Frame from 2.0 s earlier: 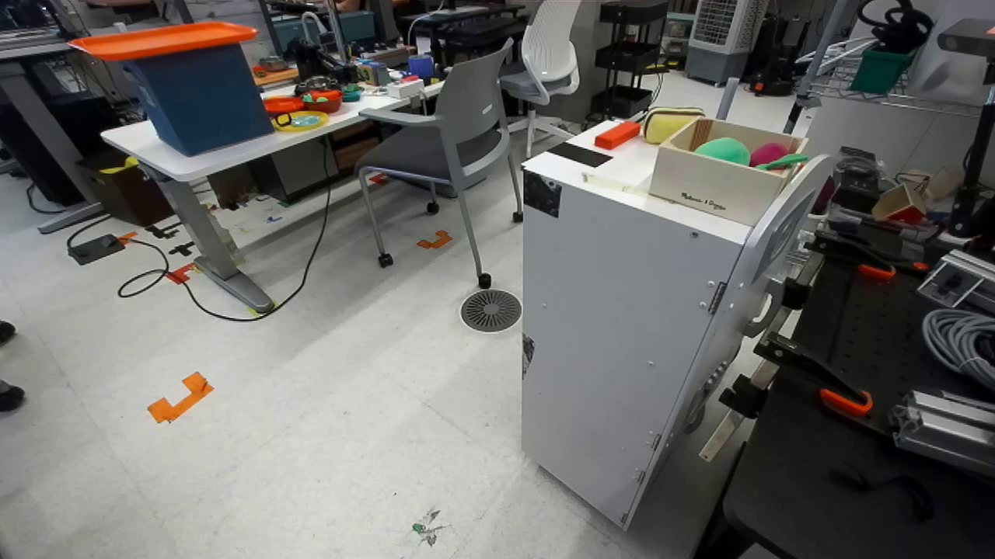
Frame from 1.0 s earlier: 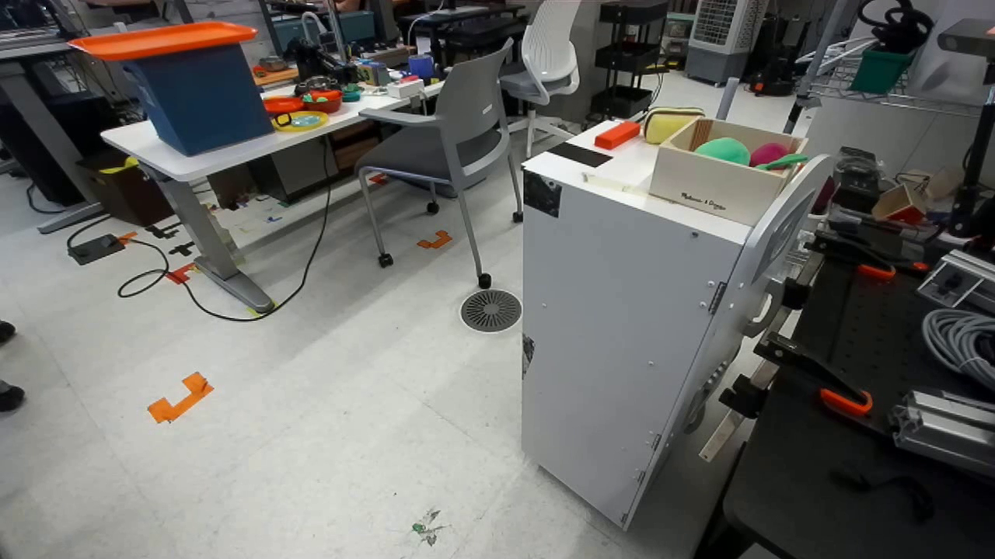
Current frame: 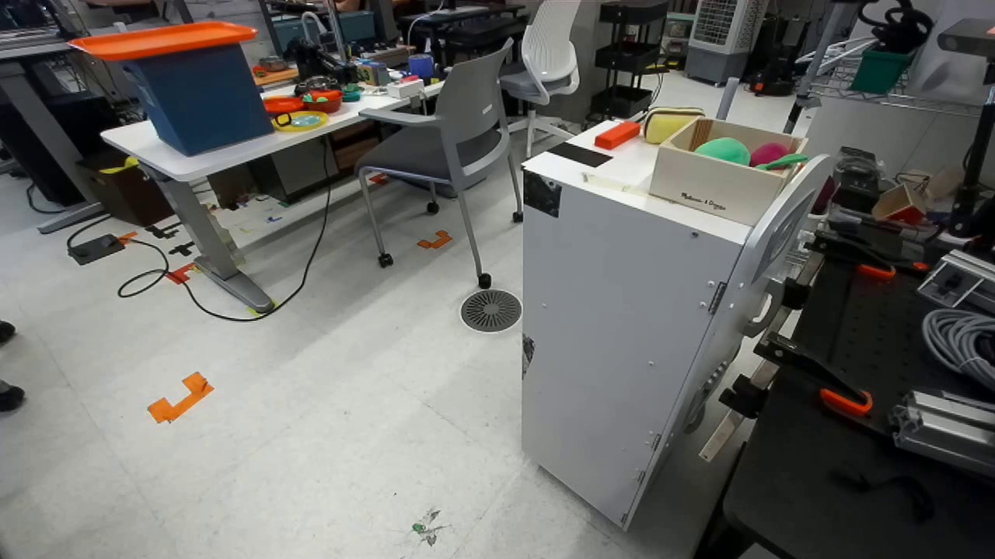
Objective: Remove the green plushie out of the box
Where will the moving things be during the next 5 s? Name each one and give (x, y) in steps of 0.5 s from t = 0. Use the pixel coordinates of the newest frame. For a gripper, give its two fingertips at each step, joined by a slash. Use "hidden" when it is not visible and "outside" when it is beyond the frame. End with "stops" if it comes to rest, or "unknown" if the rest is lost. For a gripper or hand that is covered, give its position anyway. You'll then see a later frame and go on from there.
green plushie: (723, 158) (723, 158) (723, 158) (723, 158) (723, 158) (723, 159) (723, 160) (722, 158) (723, 148) (732, 117) (744, 71)
black robot gripper: (788, 42)/(815, 34) (777, 70)/(804, 60) (766, 98)/(793, 86) (753, 119)/(779, 105) (738, 136)/(763, 120) (726, 152)/(750, 135) (724, 161)/(745, 146) (723, 157)/(737, 146) (728, 144)/(740, 134) (741, 107)/(750, 98) (755, 61)/(764, 53)

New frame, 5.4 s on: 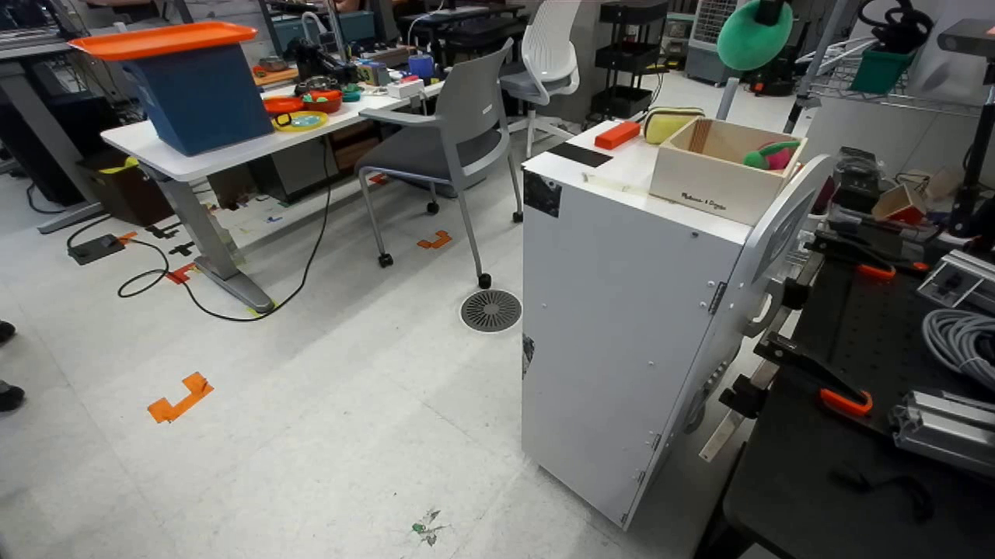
green plushie: (754, 34) hidden hidden hidden (778, 1) (775, 10) (779, 16) hidden hidden hidden hidden
black robot gripper: (766, 23)/(774, 17) outside outside outside outside outside (784, 5)/(791, 0) outside outside outside outside

